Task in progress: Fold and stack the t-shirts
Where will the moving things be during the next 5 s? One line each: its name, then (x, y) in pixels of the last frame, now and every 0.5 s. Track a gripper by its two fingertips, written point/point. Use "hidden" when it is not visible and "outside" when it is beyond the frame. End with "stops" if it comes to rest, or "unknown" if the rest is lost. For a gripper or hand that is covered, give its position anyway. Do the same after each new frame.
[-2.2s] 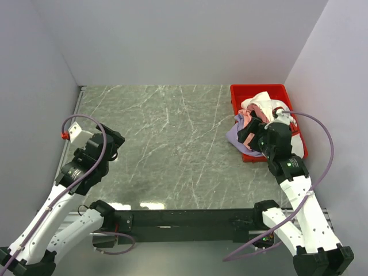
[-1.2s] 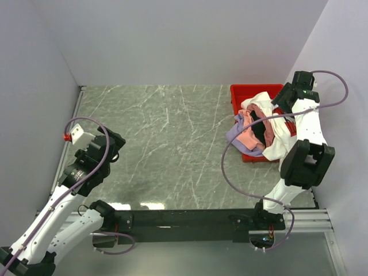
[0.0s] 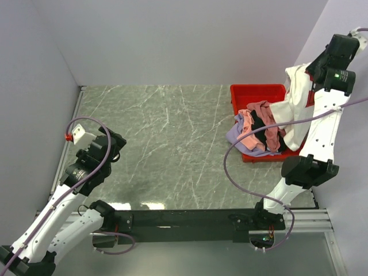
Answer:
white t-shirt with red Coca-Cola print: (297, 106) (246, 107) (198, 116) (180, 136) (175, 137) (175, 137) (175, 137) (175, 137) (175, 137) (174, 136) (164, 118)
robot's left gripper: (104, 151)/(119, 135) (106, 150)/(121, 134) (105, 157)/(119, 140) (105, 162)/(119, 145) (114, 163)/(128, 148) (119, 162)/(132, 147) (133, 152)/(144, 141) (149, 144)/(149, 144) (144, 140)/(144, 140) (137, 135)/(137, 135) (95, 88)/(95, 88)
robot's right gripper: (315, 68)/(315, 68) (263, 54)/(263, 54) (189, 96)/(189, 96) (153, 128)/(154, 127) (187, 116)/(202, 115) (196, 157)/(210, 157) (188, 159)/(201, 158) (201, 155)/(214, 157) (205, 150)/(216, 152) (209, 144)/(209, 144) (243, 97)/(243, 97)

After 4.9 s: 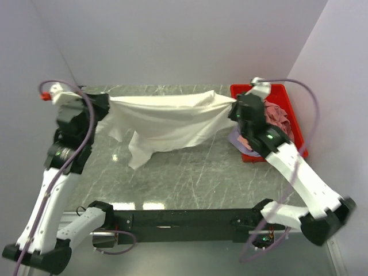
white t-shirt with red Coca-Cola print: (164, 122) (156, 122) (142, 137) (148, 146) (151, 145) (151, 144) (152, 137) (154, 130) (152, 130) (151, 132) (149, 133)
robot's left gripper: (106, 94)/(106, 94) (42, 79)/(42, 79) (57, 52)/(57, 52) (115, 110)/(131, 101) (112, 146)/(127, 133) (116, 168)/(130, 155) (117, 147)/(131, 135) (118, 133)/(132, 121) (120, 164)/(133, 150) (117, 166)/(129, 152) (112, 163)/(124, 148)
robot's right gripper: (235, 104)/(235, 104) (268, 100)/(268, 100) (243, 113)/(243, 113) (209, 139)/(223, 141) (200, 137)/(215, 138) (199, 155)/(214, 156) (200, 145)/(215, 148) (187, 140)/(203, 140) (144, 151)/(158, 147) (147, 156)/(161, 152) (154, 160)/(168, 157)

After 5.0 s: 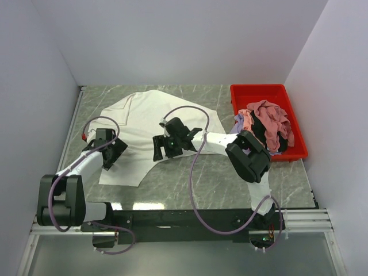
white t-shirt with red Coca-Cola print: (149, 133) (151, 133) (153, 130) (156, 124) (156, 124) (156, 124) (156, 124) (154, 126) (150, 131) stops
robot's left gripper: (112, 163)/(124, 149) (110, 160)/(122, 145) (118, 155)/(131, 142) (119, 136)/(132, 123) (103, 157)/(114, 140) (99, 167)/(107, 151) (105, 152)/(106, 149) (103, 157)/(103, 157) (90, 170)/(90, 170) stops
robot's right gripper: (154, 160)/(168, 157) (174, 144)/(189, 142) (198, 146)/(213, 148) (193, 134)/(208, 136) (206, 121)/(224, 126) (211, 131)/(229, 136) (217, 132)/(235, 137) (216, 136)/(234, 140) (207, 150)/(222, 153) (208, 160)/(222, 164) (212, 162)/(212, 162)

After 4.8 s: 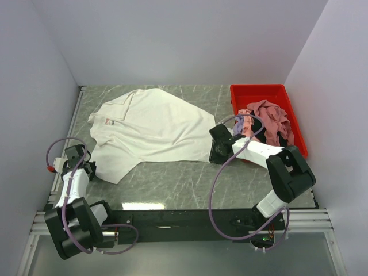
white t-shirt with red Coca-Cola print: (149, 132) (149, 126) (140, 116) (123, 120) (123, 156) (136, 149) (155, 152) (161, 148) (162, 145) stops
robot's left gripper: (92, 172)/(92, 172) (91, 159)/(91, 159) (62, 105)/(62, 105) (6, 69)/(6, 69) outside (5, 36)/(5, 36) (105, 79)/(105, 79) (119, 78)/(119, 78) (118, 78)/(130, 73) (109, 82)/(124, 72) (104, 158)/(116, 142)
robot's right gripper: (211, 161)/(216, 162) (212, 151)/(212, 151) (218, 105)/(219, 105) (245, 84)/(246, 84) (270, 110)/(270, 110) (242, 100)/(243, 100) (214, 106)/(215, 106) (216, 99)/(216, 99) (213, 94)/(220, 96) (205, 93)/(220, 96) (206, 149)/(221, 152)

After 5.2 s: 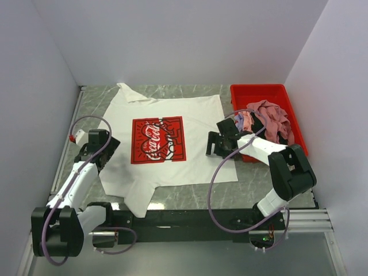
robot's left gripper: (103, 160)/(115, 143) (102, 168)/(112, 151) (97, 181)/(102, 162) (107, 127)/(117, 110) (119, 117)/(126, 108) (120, 111)/(126, 104) (124, 108)/(125, 107) (125, 106)/(125, 106) (130, 90)/(130, 90) (142, 85)/(144, 83) (139, 78)/(154, 73)
robot's right gripper: (207, 154)/(222, 157) (207, 155)/(222, 158) (207, 168)/(223, 170) (207, 135)/(223, 139) (212, 135)/(228, 140) (213, 136)/(229, 141) (213, 137)/(229, 142) stops

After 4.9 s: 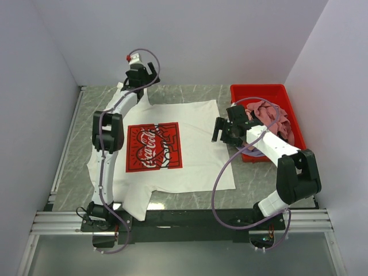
white t-shirt with red Coca-Cola print: (156, 149) (156, 149) (156, 149) (154, 144) (152, 142) stops
robot's left gripper: (143, 81)/(157, 75) (109, 99)/(125, 88) (109, 135)/(122, 124) (111, 124)/(124, 113) (112, 115)/(125, 104) (96, 154)/(107, 137) (90, 175)/(96, 155) (89, 177)/(94, 156) (91, 174)/(96, 154) (97, 169)/(104, 150) (97, 172)/(103, 153)
robot's right gripper: (213, 140)/(229, 144) (202, 126)/(219, 129) (197, 130)/(213, 131) (200, 123)/(216, 125) (204, 114)/(219, 116) (157, 150)/(172, 141) (122, 201)/(130, 188) (122, 205)/(128, 194) (127, 198)/(127, 198) (134, 168)/(134, 168) (114, 203)/(117, 198)

